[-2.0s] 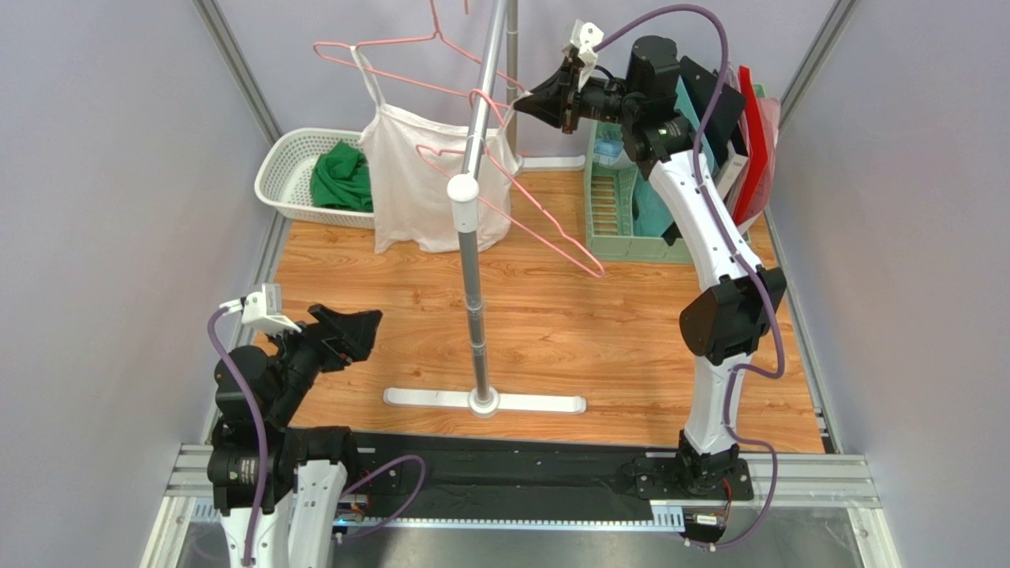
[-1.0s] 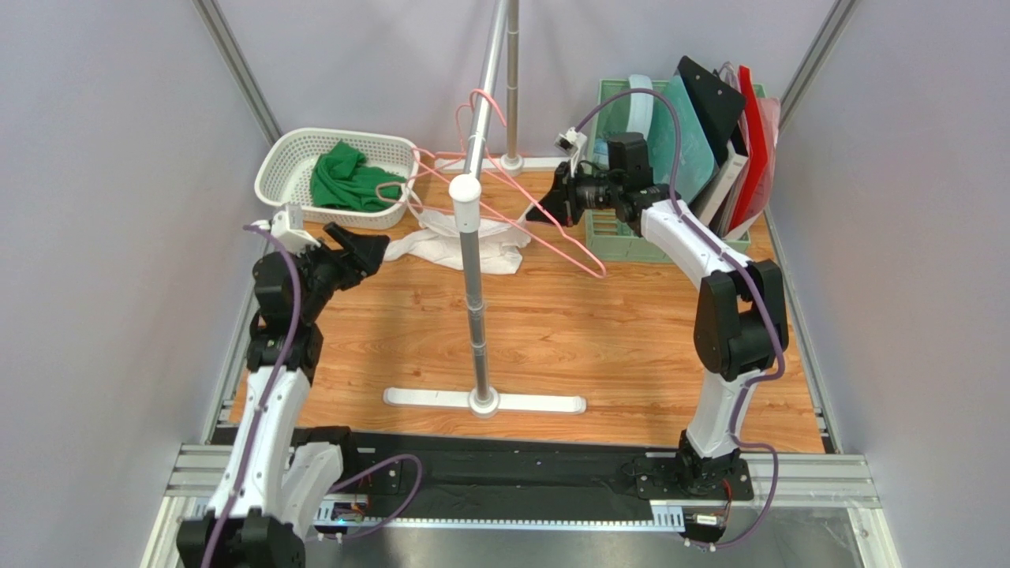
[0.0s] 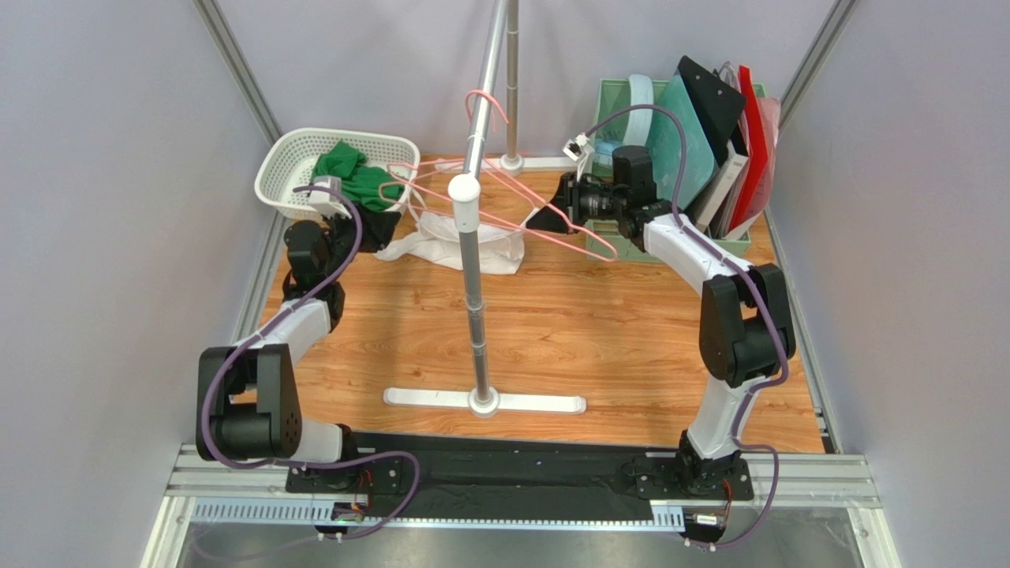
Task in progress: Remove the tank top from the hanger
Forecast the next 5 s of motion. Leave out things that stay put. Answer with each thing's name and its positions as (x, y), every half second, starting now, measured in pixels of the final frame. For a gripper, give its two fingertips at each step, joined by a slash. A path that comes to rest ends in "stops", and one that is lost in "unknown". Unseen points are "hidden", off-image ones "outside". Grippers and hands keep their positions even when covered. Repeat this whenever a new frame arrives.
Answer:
white tank top: (461, 243) (458, 245) (458, 246) (459, 249) (462, 252) (469, 254) (476, 253) stops
pink wire hanger: (464, 194) (469, 203) (473, 210) (480, 216) (488, 214) (486, 196) (472, 159) (477, 175) (471, 200) (466, 211) (466, 232)
robot's left gripper: (387, 213)/(398, 213) (396, 212)/(405, 211) (401, 215)/(409, 214) (396, 209)/(396, 209) (381, 220)/(381, 220) (389, 222)/(389, 222) (431, 255)/(431, 255) (431, 250)/(443, 238) (397, 243)/(419, 230) (382, 249)/(407, 234) (407, 221)/(433, 230)
robot's right gripper: (528, 223)/(528, 223) (529, 230)/(529, 230) (526, 238)/(526, 238) (536, 248)/(536, 248) (549, 251)/(549, 251) (545, 229)/(545, 229) (517, 205)/(517, 205) (518, 213)/(518, 213) (522, 225)/(522, 225) (523, 232)/(523, 232) (532, 251)/(532, 251)

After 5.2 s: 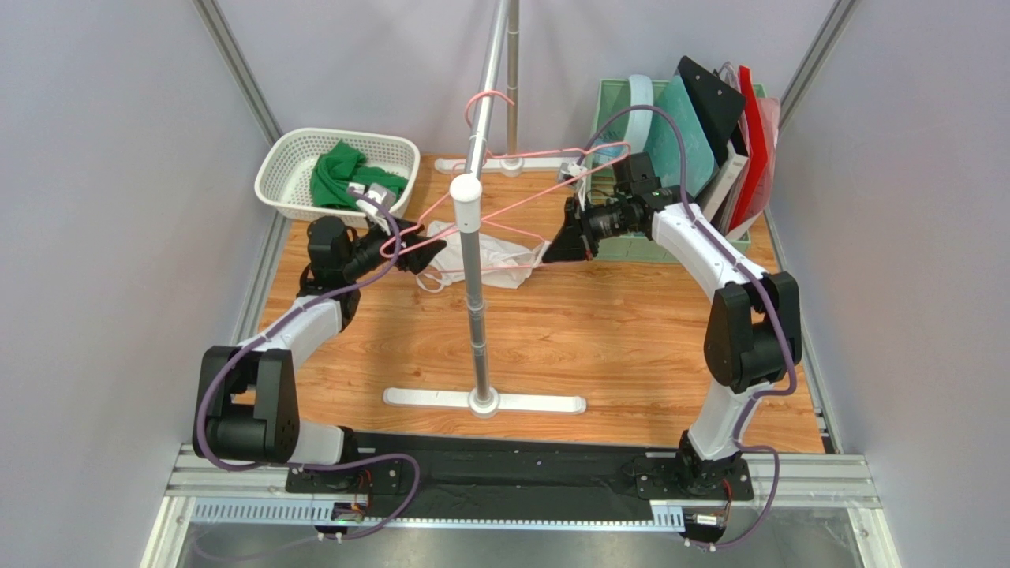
pink wire hanger: (492, 186) (491, 188) (490, 187) (485, 191) (483, 192) (485, 190) (487, 189) (487, 189) (488, 189) (490, 195) (485, 208)
robot's left gripper: (425, 228)/(446, 242) (445, 238)/(455, 249) (454, 251)/(454, 251) (447, 245)/(447, 245) (435, 233)/(435, 233) stops
robot's right gripper: (544, 257)/(544, 257) (546, 262)/(546, 262) (549, 267)/(551, 261) (547, 248)/(558, 238) (555, 259)/(581, 255) (527, 238)/(543, 235) (518, 206)/(531, 203) (513, 208)/(524, 206) (520, 208)/(520, 208) (545, 183)/(545, 183) (580, 183)/(580, 183)

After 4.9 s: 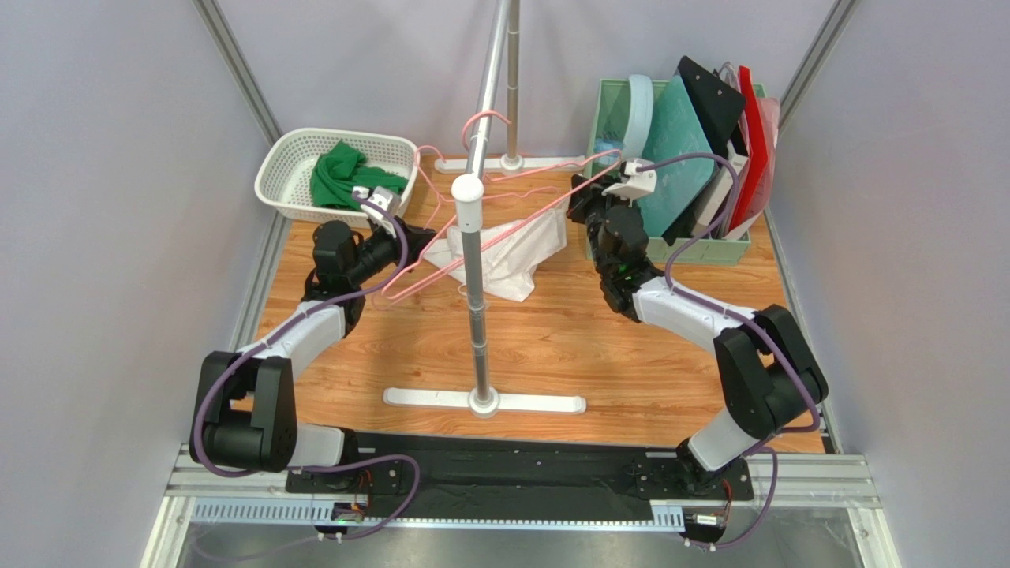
pink wire hanger: (459, 226) (458, 226) (458, 226) (457, 221) (452, 193) (458, 162) (461, 148) (464, 134) (477, 128) (493, 134) (497, 143)
robot's left gripper: (436, 233)/(436, 233) (435, 233)/(435, 233) (435, 232)/(435, 232) (435, 233)/(435, 233) (430, 221)/(430, 221) (436, 169)/(436, 169) (433, 142)/(433, 142) (433, 122)/(433, 122) (446, 110)/(446, 110) (468, 119)/(468, 119) (469, 128)/(469, 128)
robot's right gripper: (577, 177)/(577, 177) (583, 193)/(583, 193) (554, 248)/(557, 248) (546, 268)/(576, 273) (563, 272)/(596, 275) (582, 282)/(614, 281) (599, 291)/(632, 288) (603, 297)/(636, 294) stops

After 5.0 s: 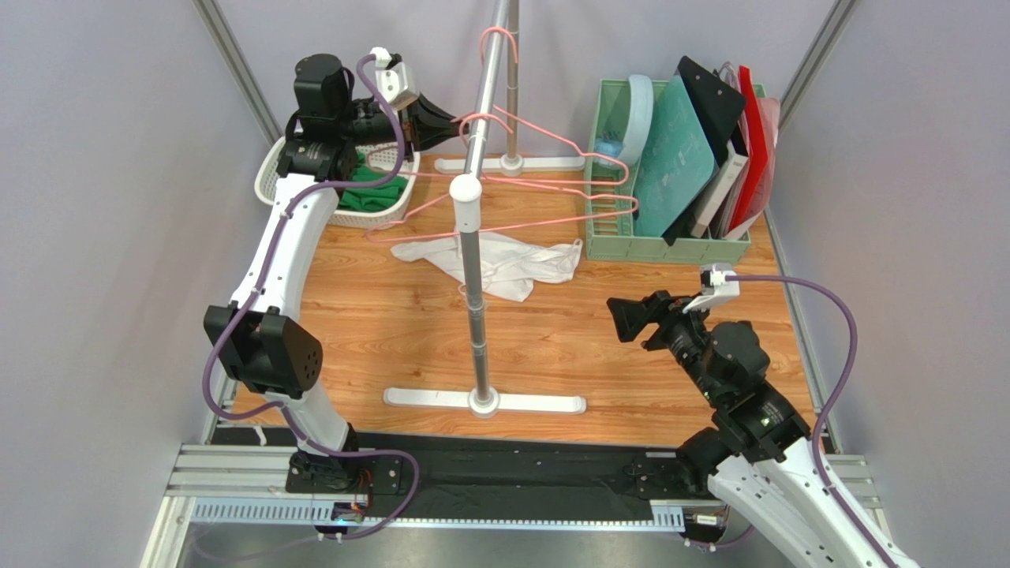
pink wire hanger: (497, 144) (499, 126) stops
robot's left gripper: (469, 128)/(469, 128) (463, 118)/(468, 135) (449, 99)/(462, 147) (411, 95)/(427, 144) (349, 54)/(384, 67) (325, 137)/(344, 98) (367, 235)/(374, 195) (442, 273)/(451, 237) (473, 267)/(478, 232) (473, 258)/(473, 258) (471, 262)/(471, 262)

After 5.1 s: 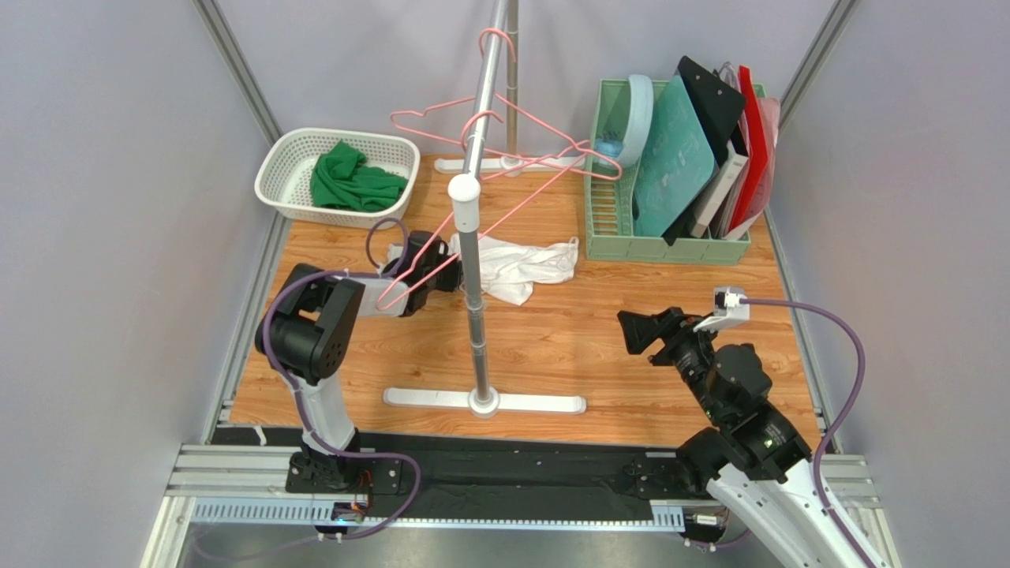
white tank top: (497, 265) (466, 290) (410, 259) (352, 195) (348, 129) (363, 134) (352, 177) stops
robot's left gripper: (469, 263)/(469, 263) (431, 283)/(431, 283) (349, 277)/(349, 277) (320, 174)/(320, 174) (326, 69)/(326, 69) (349, 85)/(349, 85) (340, 152)/(340, 152) (318, 165)/(357, 160) (324, 146)/(359, 124) (344, 265)/(380, 244) (400, 329)/(430, 322)
robot's right gripper: (620, 314)/(649, 316) (624, 313)/(653, 315) (623, 315)/(652, 318) (626, 316)/(655, 319) (628, 317)/(658, 319) (633, 316)/(667, 317) (637, 314)/(671, 315) (635, 314)/(669, 315) (612, 309)/(648, 312) (599, 296)/(641, 305) (607, 314)/(643, 329)

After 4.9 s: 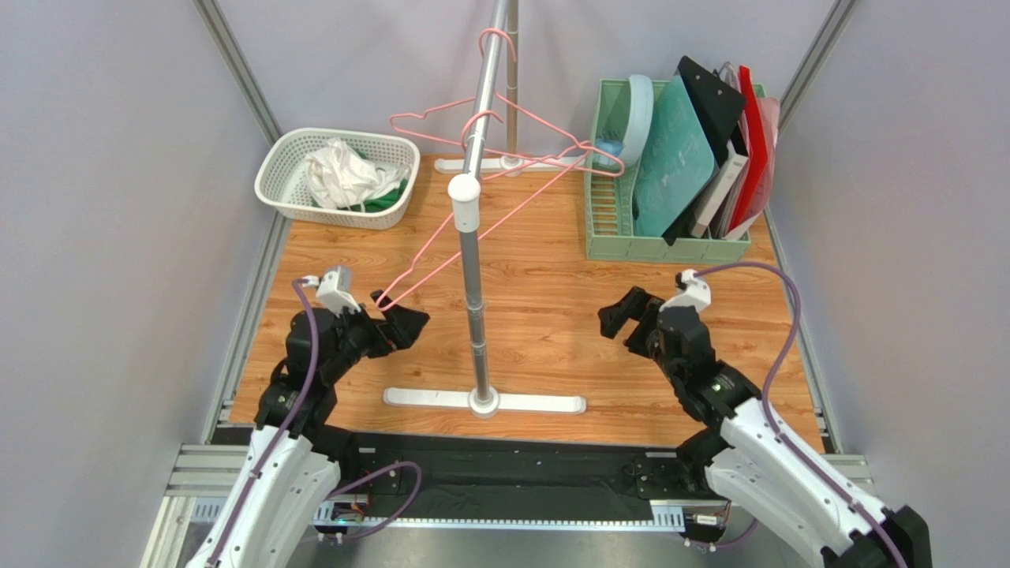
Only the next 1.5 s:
robot's left gripper: (394, 323)/(425, 315) (421, 351)/(442, 352) stops
robot's right gripper: (601, 311)/(639, 325) (612, 336)/(639, 350) (602, 338)/(626, 348) (604, 337)/(628, 348)

